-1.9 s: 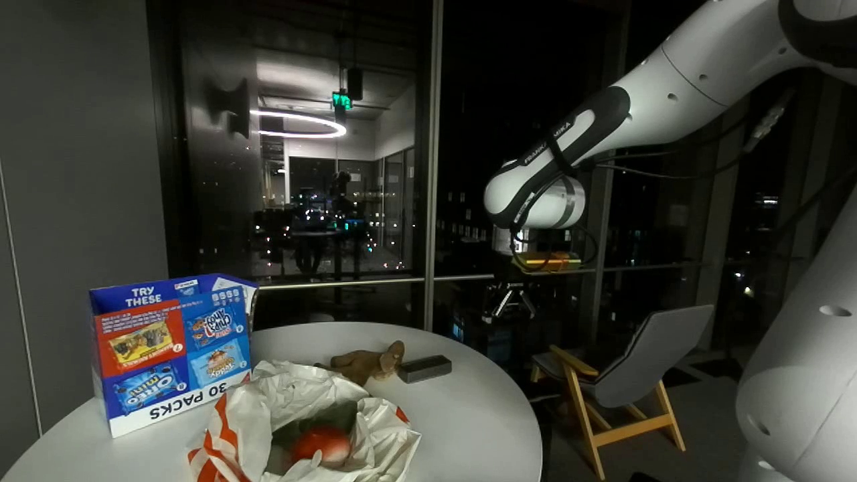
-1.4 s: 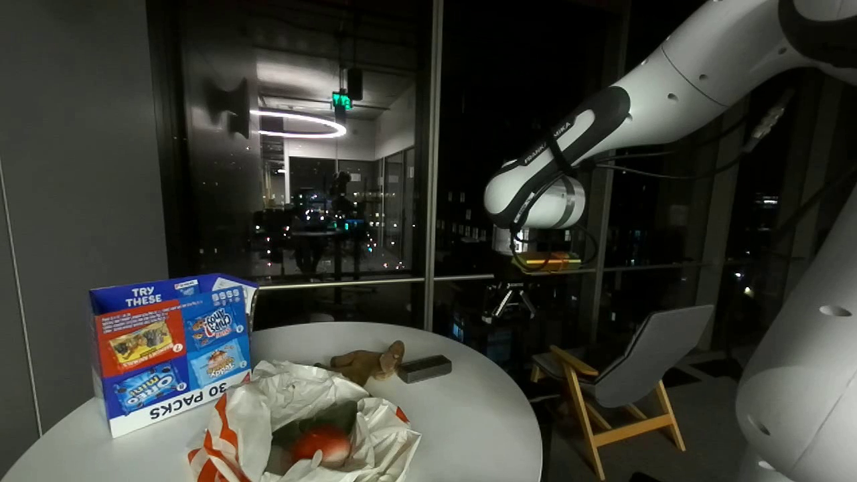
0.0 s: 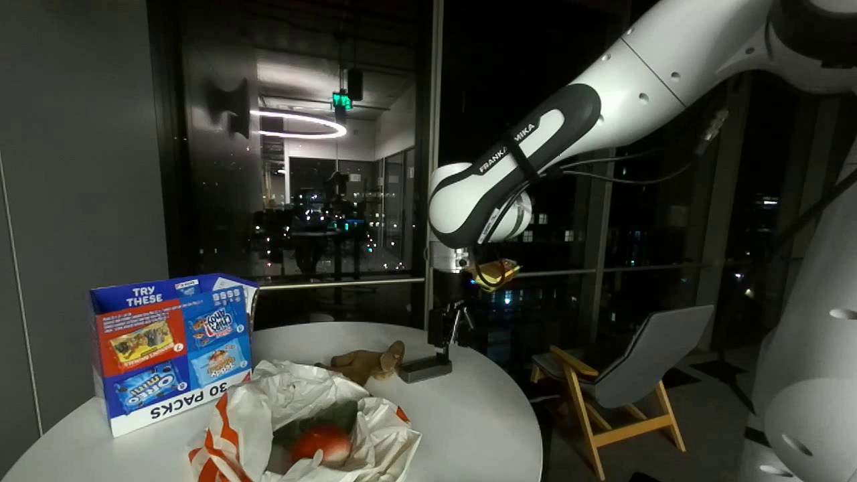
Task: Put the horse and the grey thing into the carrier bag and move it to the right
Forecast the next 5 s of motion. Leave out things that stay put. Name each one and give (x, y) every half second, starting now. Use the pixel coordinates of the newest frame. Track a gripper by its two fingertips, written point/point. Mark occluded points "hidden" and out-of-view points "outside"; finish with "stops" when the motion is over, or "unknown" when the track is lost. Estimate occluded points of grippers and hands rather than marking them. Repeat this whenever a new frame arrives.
brown plush horse: (366, 364) (366, 364) (366, 364) (366, 364) (366, 364) (366, 364) (365, 364) (361, 362) (358, 353) (352, 324) (345, 361)
gripper: (463, 345)/(444, 363) (430, 351)/(420, 374) (424, 350)/(413, 373) (391, 333)/(378, 354) (378, 331)/(362, 349) (382, 338)/(364, 353) (376, 353)/(360, 368) (371, 359)/(361, 369) (363, 351)/(360, 353) (359, 312)/(357, 314) (360, 347)/(360, 349)

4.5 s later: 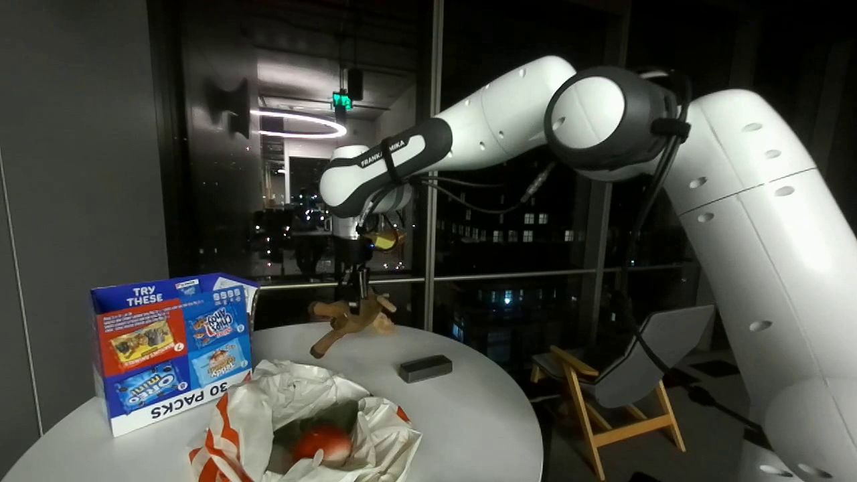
brown plush horse: (352, 321) (346, 359) (332, 392) (317, 425) (314, 440) stops
white and red carrier bag: (304, 431) (304, 431) (277, 434) (249, 436) (236, 438) stops
gripper: (359, 313)/(357, 315) (359, 343)/(359, 344) (365, 419)/(367, 421) (320, 438)/(323, 441) (313, 401)/(321, 418) (334, 322)/(333, 349) (391, 297)/(381, 320) (396, 299)/(383, 323) (421, 303)/(416, 325) (446, 305)/(448, 323) (431, 338)/(438, 354)

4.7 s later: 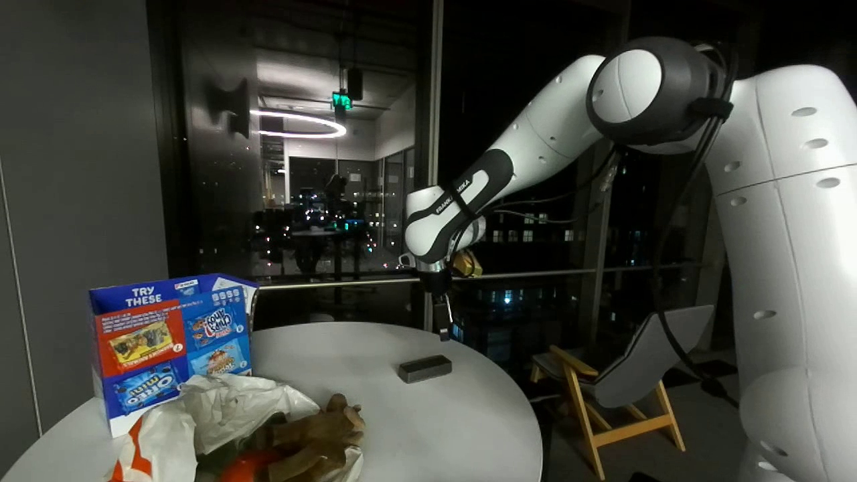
grey rectangular block: (424, 368) (424, 368) (424, 368) (424, 368) (422, 364) (410, 355) (390, 353) (353, 374) (310, 396) (270, 403) (266, 416)
gripper: (443, 320)/(446, 338) (426, 345)/(436, 359) (422, 353)/(438, 366) (413, 355)/(430, 372) (413, 358)/(426, 373) (410, 352)/(417, 365) (384, 345)/(392, 359) (347, 372)/(362, 387) (301, 391)/(322, 410) (253, 394)/(278, 417) (251, 413)/(279, 435)

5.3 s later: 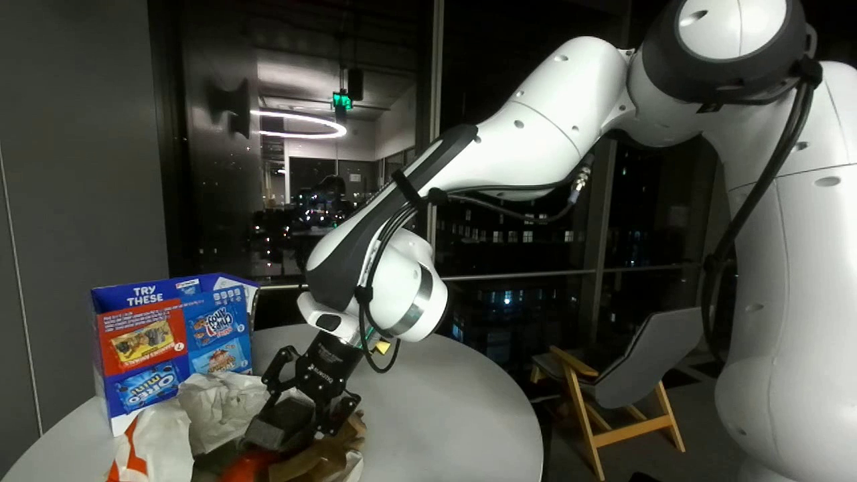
grey rectangular block: (280, 423) (277, 417) (274, 411) (257, 434) stops
gripper: (265, 417)/(303, 445) (266, 415)/(311, 448) (256, 391)/(299, 429) (279, 295)/(306, 338) (340, 286)/(361, 324) (345, 324)/(373, 359) (397, 367)/(443, 388) (398, 422)/(455, 443) (354, 428)/(415, 457) (343, 427)/(403, 457) (357, 447)/(417, 473)

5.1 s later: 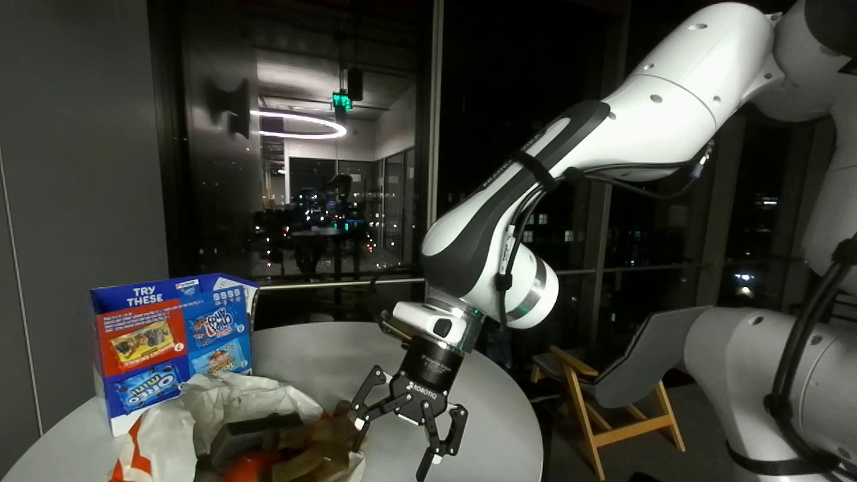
brown plush horse: (320, 443) (319, 444) (317, 446) (314, 447) (309, 444) (291, 432) (263, 408) (251, 386) (281, 377) (310, 368) (320, 366)
grey rectangular block: (257, 435) (257, 435) (258, 436) (259, 436) (254, 436) (235, 438) (210, 442) hidden hidden hidden hidden
white and red carrier bag: (236, 438) (236, 438) (236, 438) (235, 438) (228, 438) (217, 436) (210, 433) (237, 423) (290, 408) (344, 392) (362, 387)
gripper: (358, 451)/(417, 476) (343, 458)/(399, 479) (333, 442)/(383, 463) (336, 463)/(369, 476) (338, 465)/(343, 467) (321, 444)/(324, 446) (295, 393)/(297, 394) (290, 340)/(292, 342) (341, 287)/(342, 288) (372, 289)/(380, 296) (372, 293)/(380, 302)

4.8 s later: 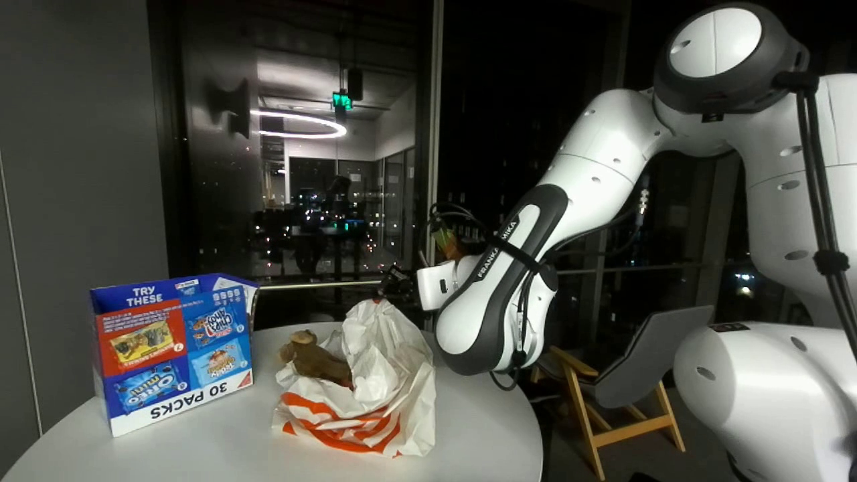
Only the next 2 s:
gripper: (372, 293)/(381, 302) (372, 293)/(380, 302) (371, 287)/(386, 301) (356, 263)/(384, 282) (345, 282)/(380, 287)

